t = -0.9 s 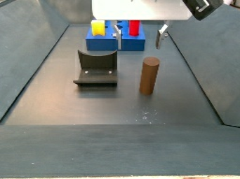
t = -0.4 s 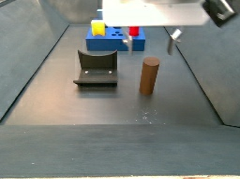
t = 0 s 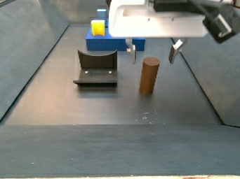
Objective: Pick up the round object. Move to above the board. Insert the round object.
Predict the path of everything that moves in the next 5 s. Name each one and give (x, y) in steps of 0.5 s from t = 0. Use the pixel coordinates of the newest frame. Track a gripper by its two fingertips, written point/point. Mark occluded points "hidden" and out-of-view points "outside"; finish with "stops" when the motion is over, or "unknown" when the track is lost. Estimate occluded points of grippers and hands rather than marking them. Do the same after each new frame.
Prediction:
brown cylinder: (150, 75) (150, 75) (152, 75) (154, 73) (155, 71) (164, 61) (175, 43) (186, 17) (188, 1) (172, 0) hidden
gripper: (136, 63)/(168, 63) (137, 73)/(167, 72) (144, 74)/(158, 73) (146, 71)/(160, 71) (148, 71)/(161, 71) (156, 59)/(172, 59) (166, 38)/(185, 37) (178, 9)/(200, 7) outside outside outside

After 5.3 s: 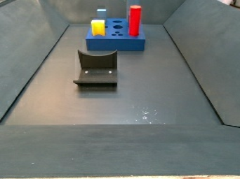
brown cylinder: hidden hidden hidden (121, 0) (115, 1) (115, 8) (115, 15) (119, 14) (119, 14) (117, 17) (117, 22)
gripper: outside outside outside outside outside (109, 11)/(118, 12) (110, 12)/(119, 12) (116, 12)/(124, 12) (115, 11)/(124, 11) (112, 15)/(120, 15) (112, 21)/(121, 21)

